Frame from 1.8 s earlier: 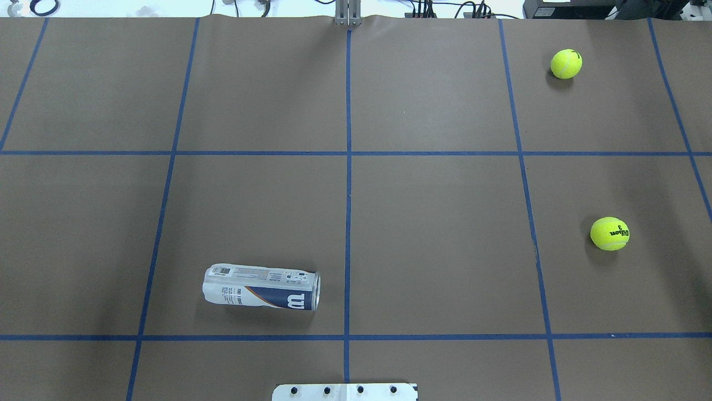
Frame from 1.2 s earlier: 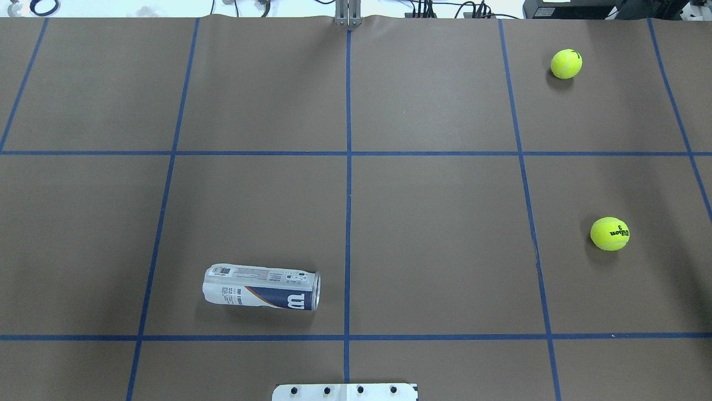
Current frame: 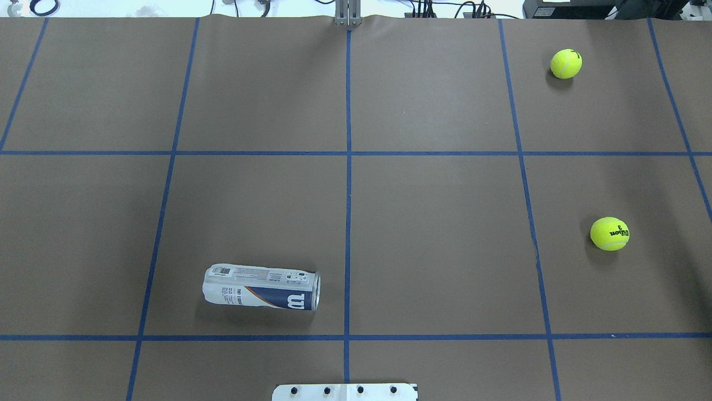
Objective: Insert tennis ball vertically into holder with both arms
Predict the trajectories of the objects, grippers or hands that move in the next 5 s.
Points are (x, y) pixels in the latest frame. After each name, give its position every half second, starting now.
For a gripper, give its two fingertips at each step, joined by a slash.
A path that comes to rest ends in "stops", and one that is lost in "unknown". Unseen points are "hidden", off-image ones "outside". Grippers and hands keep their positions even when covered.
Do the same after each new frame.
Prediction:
robot's left gripper: outside (88, 85)/(105, 122) (223, 110)/(232, 151) (291, 176)/(297, 219) (313, 235)/(314, 282) (319, 259)/(315, 306) (317, 263)/(312, 309) (314, 265)/(310, 309) (313, 270)/(309, 312) (315, 275)/(311, 313) (321, 269)/(318, 306)

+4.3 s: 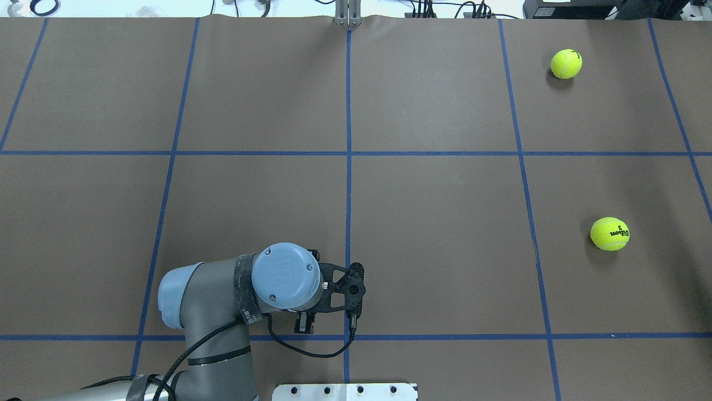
white and blue tennis ball can: hidden hidden hidden (310, 230) (342, 198) (343, 153) (334, 141) stops
yellow Wilson tennis ball: (610, 234) (610, 234) (610, 234) (610, 234) (610, 234) (610, 234) (610, 234) (610, 234) (610, 234) (610, 234) (596, 229)
robot's left gripper: (314, 274)/(309, 315) (317, 275)/(314, 311) (327, 248)/(325, 286) (353, 200)/(357, 242) (383, 165)/(395, 206) (366, 102)/(385, 140) (354, 95)/(373, 130) stops
robot's right gripper: outside outside outside outside outside (707, 143)/outside (642, 145)/(684, 140) (606, 188)/(651, 184) (600, 224)/(643, 218) (594, 235)/(636, 228) (590, 244)/(628, 236)

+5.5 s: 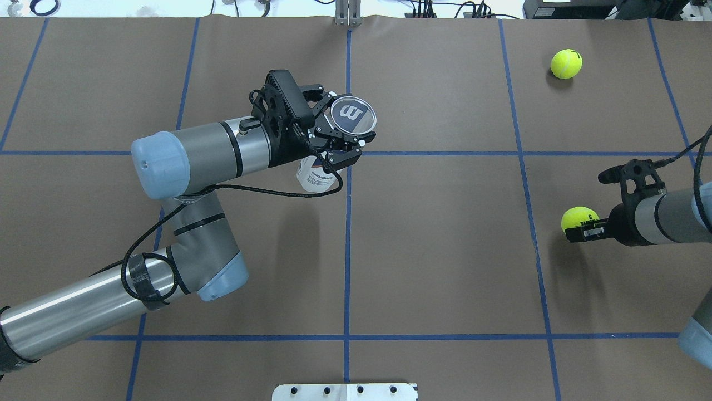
white and blue tennis ball can: (334, 146) (333, 149) (336, 161) (344, 173) (353, 179) (356, 179) (354, 181) (353, 183) stops
yellow Wilson tennis ball: (581, 224) (514, 177) (460, 145) (420, 128) (395, 112) (413, 80) (395, 83) (369, 126) (363, 153) (360, 156) (357, 158)
robot's left gripper: (351, 100)/(371, 134) (351, 104)/(371, 137) (353, 114)/(372, 148) (360, 136)/(377, 169) (369, 138)/(385, 174) (364, 139)/(378, 177) (361, 142)/(374, 179) (360, 144)/(373, 181) stops
robot's right gripper: (568, 233)/(594, 227) (505, 190)/(530, 188) (438, 146)/(470, 149) (394, 133)/(430, 139) (373, 118)/(410, 125) (395, 82)/(433, 95) (374, 86)/(413, 97) (345, 131)/(386, 137) (341, 158)/(381, 162) (337, 162)/(376, 165) (335, 162)/(375, 164)

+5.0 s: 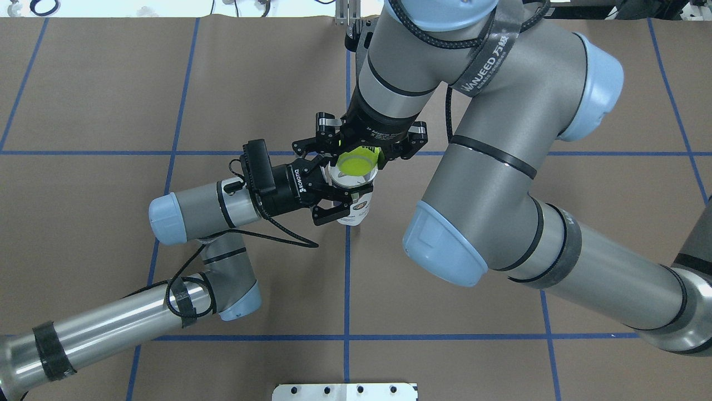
white and blue tennis ball can: (352, 187) (352, 187) (352, 187) (352, 192) (353, 198) (353, 204) (351, 205) stops
yellow Wilson tennis ball: (357, 157) (354, 164) (353, 165) (353, 171) (354, 178) (353, 184) (350, 186) (347, 187) stops
robot's left gripper: (360, 148)/(373, 185) (360, 148)/(373, 185) (358, 148)/(372, 185) (357, 151)/(370, 188) (361, 162)/(373, 198) (361, 165)/(373, 203) (354, 162)/(368, 204) (347, 163)/(362, 207) (345, 165)/(360, 209) (341, 171)/(356, 215) (342, 173)/(357, 217)
robot's right gripper: (335, 162)/(375, 164) (328, 158)/(385, 162) (329, 157)/(386, 161) (345, 153)/(402, 155) (392, 143)/(446, 139) (428, 133)/(480, 126) (433, 133)/(485, 126) (435, 134)/(486, 127) (435, 134)/(486, 128) (439, 136)/(490, 129) (485, 117)/(531, 102)

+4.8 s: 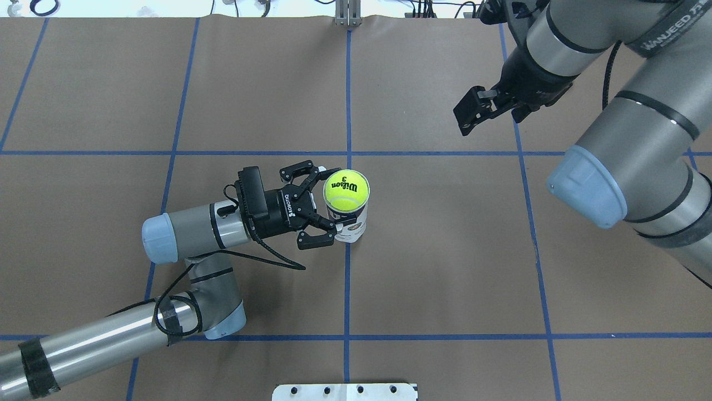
yellow tennis ball: hidden (566, 63) (566, 63) (566, 64) (565, 64) (565, 64) (561, 48) (534, 45) (502, 59) (454, 104) (409, 147)
robot's right gripper: (464, 130)/(512, 118) (523, 95)/(564, 78) (562, 83)/(597, 67) (566, 73)/(600, 59) (546, 67)/(580, 52) (549, 74)/(577, 61) (547, 58)/(572, 47) (516, 49)/(541, 45) (484, 56)/(511, 61) (431, 109)/(466, 114) (381, 160)/(422, 162)

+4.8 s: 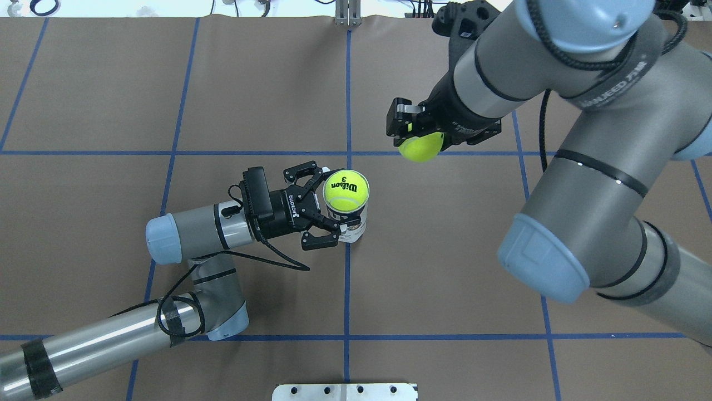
yellow tennis ball: (419, 139) (390, 161) (362, 171) (347, 177) (343, 184) (343, 187) (345, 189) (346, 190) (345, 193) (347, 201) (343, 203)
robot's right gripper: (396, 143)/(435, 147) (368, 173)/(410, 174) (336, 171)/(379, 172) (324, 182)/(365, 181) (324, 188)/(364, 187) (325, 189)/(365, 188) (319, 189)/(371, 187) (315, 190)/(370, 188) (326, 191)/(356, 189) (346, 189)/(346, 189) (344, 174)/(344, 174)

